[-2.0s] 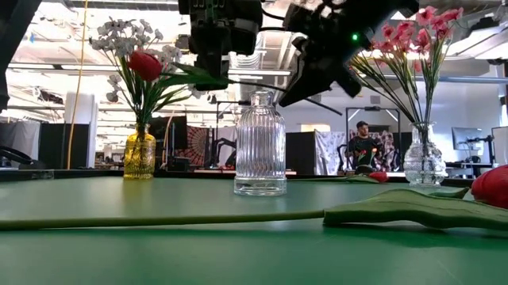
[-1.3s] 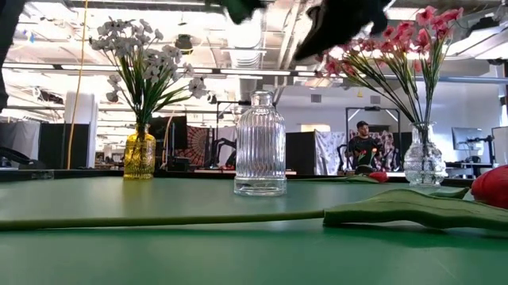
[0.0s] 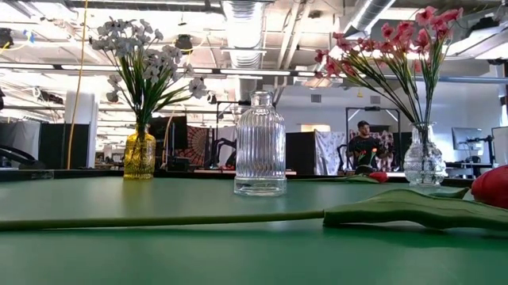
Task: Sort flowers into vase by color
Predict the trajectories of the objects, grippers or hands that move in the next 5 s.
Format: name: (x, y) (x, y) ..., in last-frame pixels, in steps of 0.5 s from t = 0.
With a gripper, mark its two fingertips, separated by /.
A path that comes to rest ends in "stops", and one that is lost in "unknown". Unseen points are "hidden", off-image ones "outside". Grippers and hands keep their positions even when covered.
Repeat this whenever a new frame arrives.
red tulip: hidden hidden (271, 4) (261, 9) (263, 18) (264, 26) (264, 35) (265, 43) (270, 55) (273, 73) (274, 83)
robot's left gripper: outside outside outside outside outside outside outside (274, 13)/(274, 13) (294, 33)/(294, 33) (283, 57)/(283, 57) (271, 76)/(270, 61)
robot's right gripper: outside outside outside outside outside outside outside outside outside outside outside/(332, 0)

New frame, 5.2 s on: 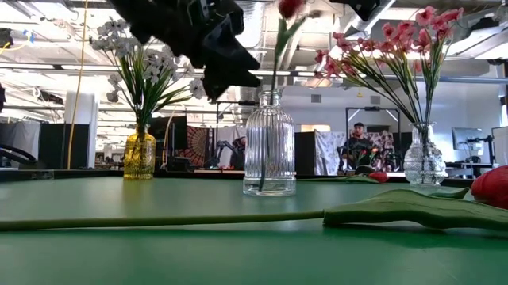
robot's left gripper: (258, 83)/(257, 69) (246, 96)/(250, 94) (250, 97)/(254, 94) (278, 123)/(285, 122) (286, 159)/(290, 159) (272, 174)/(276, 173) (271, 180)/(274, 180) (265, 182)/(267, 183) (264, 182)/(264, 183) (261, 183)/(260, 184) (255, 186)/(255, 187)
robot's right gripper: outside/(331, 1) outside/(328, 2) outside/(329, 5) outside/(331, 6) outside/(331, 2) outside/(330, 1) outside outside stops

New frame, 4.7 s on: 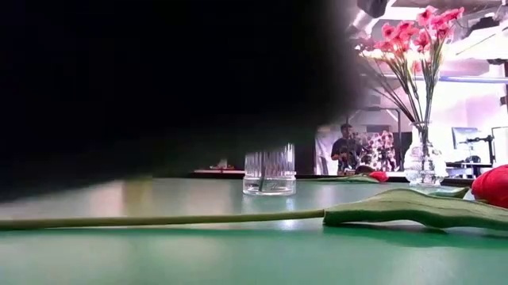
robot's left gripper: (256, 184)/(255, 185) (255, 186)/(254, 186) (250, 185)/(250, 186) (246, 173)/(246, 173) (250, 137)/(250, 136) (249, 126)/(249, 124) (246, 126)/(246, 124) stops
robot's right gripper: outside outside outside outside (350, 40)/(348, 60) (330, 126)/(346, 129) (303, 165)/(317, 163) (281, 168)/(291, 167) (271, 164)/(279, 163) (273, 175)/(278, 173) (275, 176)/(275, 176)

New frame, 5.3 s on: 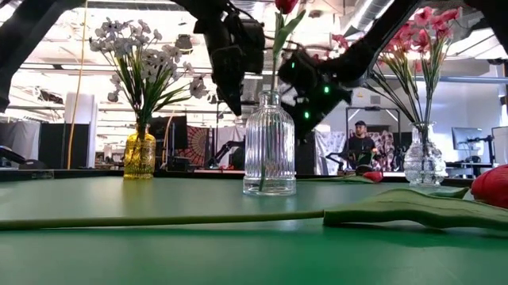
red tulip: (274, 82) (274, 82) (274, 82) (274, 82) (274, 82) (289, 57) (292, 49) stops
red tulip: (321, 178) (321, 178) (326, 178) (326, 177) (312, 165) (290, 165) (279, 175) (276, 180) stops
robot's left gripper: (238, 115)/(238, 113) (237, 102)/(237, 100) (238, 101)/(239, 99) (240, 101)/(240, 99) (239, 97)/(239, 96) (242, 63)/(242, 63) (239, 36)/(239, 35) (240, 49)/(240, 48) (259, 95)/(264, 92) (261, 158)/(266, 157) (251, 186)/(255, 187)
robot's right gripper: (262, 161)/(262, 161) (285, 167)/(287, 164) (314, 182)/(313, 177) (305, 178)/(305, 178) (276, 156)/(276, 156) (284, 110)/(284, 110) (287, 43)/(287, 43) (300, 27)/(300, 27) outside outside outside

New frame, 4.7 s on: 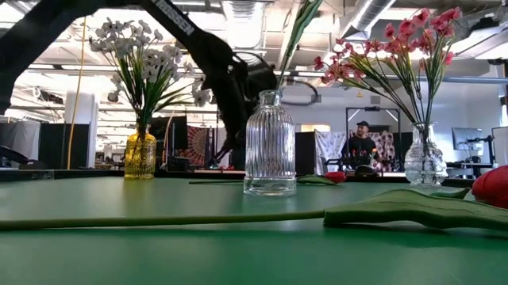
red tulip: (276, 180) (276, 180) (281, 135) hidden hidden hidden (240, 17) (265, 26) (269, 34) (267, 42) (266, 50)
robot's left gripper: (256, 175)/(260, 175) (250, 186)/(251, 186) (265, 138)/(265, 138) (247, 66)/(247, 66) outside outside outside outside (278, 2)/(278, 2) (278, 19)/(278, 19) (271, 40)/(271, 40)

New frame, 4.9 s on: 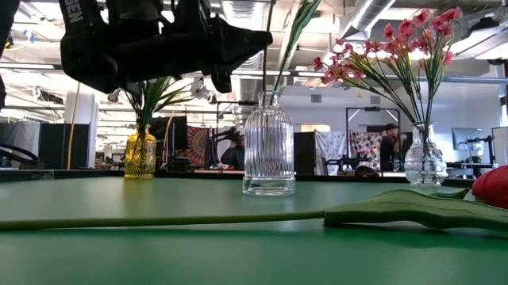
red tulip: (288, 51) (283, 61) (279, 71) (277, 75) stops
red tulip: (266, 48) (269, 61) (272, 75) (273, 81) (273, 81) (273, 81) hidden (273, 81) stops
red tulip: (302, 212) (302, 212) (302, 212) (302, 212) (302, 212) (302, 212) (302, 212) (300, 211) (298, 211) (357, 93) hidden
robot's left gripper: (271, 37)/(271, 37) (272, 46)/(271, 41) (261, 58)/(255, 39) (209, 49)/(197, 23) (149, 78)/(118, 39) (233, 111)/(220, 73) (295, 211)/(313, 213) (267, 227)/(269, 234) (253, 233)/(253, 233) (367, 99)/(367, 99) outside

